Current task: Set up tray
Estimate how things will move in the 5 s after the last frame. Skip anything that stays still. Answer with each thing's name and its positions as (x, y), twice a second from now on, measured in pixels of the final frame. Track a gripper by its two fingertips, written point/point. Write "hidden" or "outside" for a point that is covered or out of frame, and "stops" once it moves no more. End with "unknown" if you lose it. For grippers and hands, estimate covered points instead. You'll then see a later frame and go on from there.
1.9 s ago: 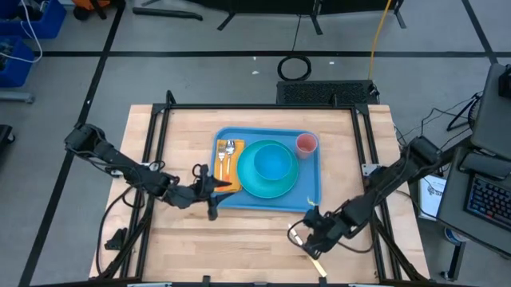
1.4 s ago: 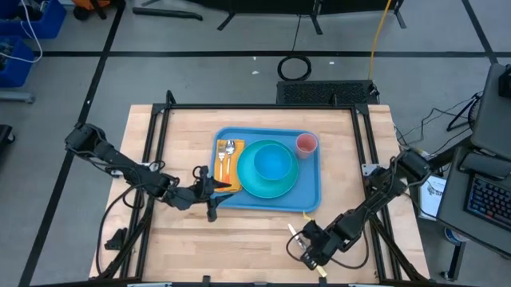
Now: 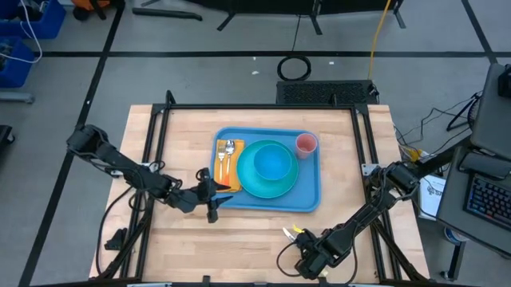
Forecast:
knife with cream handle: (305, 251) (303, 248) (298, 243) (290, 236) (274, 221) (256, 204) (242, 197) (236, 191) (233, 184) (232, 181) (232, 180)
robot's left gripper: (231, 188)/(233, 197) (232, 189)/(233, 198) (231, 192)/(233, 200) (231, 192)/(233, 201) (231, 199)/(232, 208) (227, 200)/(228, 210) (228, 197)/(230, 206) (229, 193)/(231, 203) (233, 187)/(235, 196) (235, 180)/(238, 189) (236, 181)/(237, 186)
robot's right gripper: (310, 253)/(311, 251) (305, 248)/(307, 247) (300, 247)/(302, 246) (295, 247)/(296, 245) (277, 228)/(278, 227) (258, 206)/(259, 204) (243, 195)/(244, 193) (236, 193)/(237, 191) (234, 186)/(235, 184) stops

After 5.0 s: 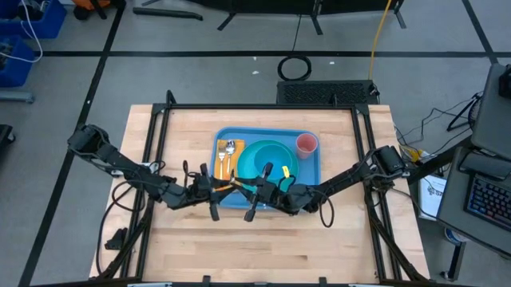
knife with cream handle: (232, 180) (228, 185) (225, 195) (222, 197) (221, 195) (225, 188) (224, 178) (213, 162) (218, 161) stops
robot's left gripper: (236, 181)/(237, 186) (237, 187)/(238, 190) (233, 199)/(233, 202) (230, 202)/(231, 205) (231, 203)/(232, 206) (235, 203)/(235, 205) (236, 199)/(236, 201) (224, 188)/(223, 189) (225, 188)/(225, 189) stops
robot's right gripper: (234, 183)/(234, 181) (232, 186)/(232, 186) (237, 199)/(237, 199) (265, 222)/(265, 222) (310, 193)/(310, 193) (325, 185)/(325, 185) (321, 187)/(321, 187) stops

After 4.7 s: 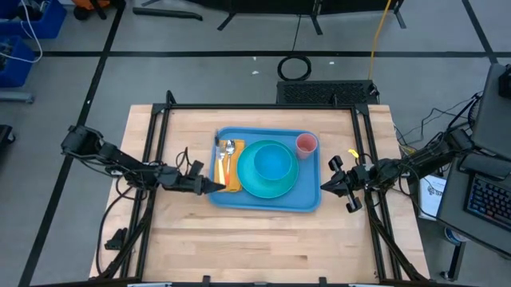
knife with cream handle: (220, 159) (220, 162) (220, 164) (220, 166) (221, 168) (224, 167) (228, 167) (233, 167) (236, 167) stops
robot's left gripper: (226, 187)/(226, 187) (226, 187)/(226, 186) (225, 191)/(225, 190) (224, 193)/(225, 192) (223, 195)/(224, 194) (223, 192)/(224, 191) (226, 193)/(228, 192) (234, 192)/(235, 191) (235, 192)/(236, 191) (237, 191)/(238, 190) (238, 189)/(239, 188)

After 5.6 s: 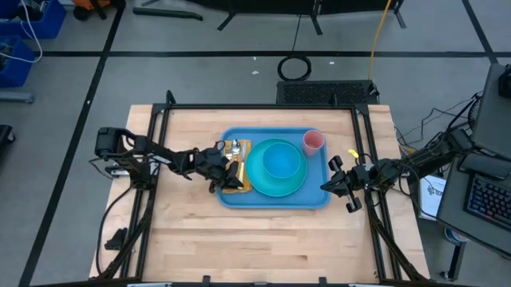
robot's left gripper: (241, 187)/(242, 186) (240, 186)/(242, 185) (239, 187)/(242, 185) (240, 185)/(243, 184) (249, 184)/(249, 184) (248, 188)/(248, 188) (234, 181)/(234, 182) (215, 168)/(216, 169) (202, 165)/(202, 166) (190, 160)/(190, 161) (187, 156)/(187, 157)

